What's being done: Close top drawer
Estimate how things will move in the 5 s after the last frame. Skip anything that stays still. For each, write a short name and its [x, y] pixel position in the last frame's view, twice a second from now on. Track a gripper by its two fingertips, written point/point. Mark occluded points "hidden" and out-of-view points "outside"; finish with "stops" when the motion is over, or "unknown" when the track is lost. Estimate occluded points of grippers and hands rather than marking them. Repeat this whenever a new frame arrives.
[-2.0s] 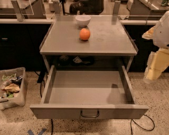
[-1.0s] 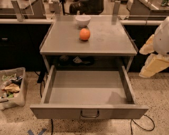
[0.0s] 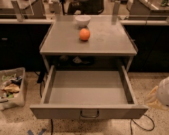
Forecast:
gray drawer with metal handle: [89, 94] [89, 94] [89, 94] [89, 94] [89, 94] [89, 94] [89, 94] [89, 93] [88, 90] [88, 89] [88, 84]
white gripper with yellow fingers: [145, 100]/[146, 104] [136, 110]/[137, 114] [128, 119]/[129, 124] [119, 126]/[120, 130] [111, 125]/[112, 129] [106, 124]/[107, 128] [106, 122]/[107, 126] [104, 115]/[105, 119] [105, 112]/[105, 115] [103, 107]/[103, 110] [101, 102]/[101, 104]

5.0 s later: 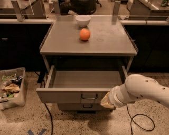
gray drawer with metal handle: [88, 84] [88, 83] [88, 82] [88, 81] [88, 80] [88, 79] [88, 76] [88, 76] [88, 76] [88, 73] [88, 72]
white gripper with yellow fingers: [101, 102]/[101, 104] [102, 99]/[101, 101] [102, 96]/[102, 98] [103, 93]/[103, 95] [104, 90]/[104, 93] [102, 88]/[102, 91] [101, 85]/[101, 87] [101, 84]/[101, 86] [98, 80]/[98, 82] [96, 75]/[96, 77] [96, 73]/[96, 75]

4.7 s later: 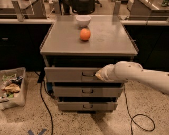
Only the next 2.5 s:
white gripper with yellow fingers: [96, 74]/[96, 75] [96, 73]/[96, 75] [97, 70]/[97, 72] [97, 69]/[96, 71] [94, 74]/[93, 76] [93, 75]/[93, 77]

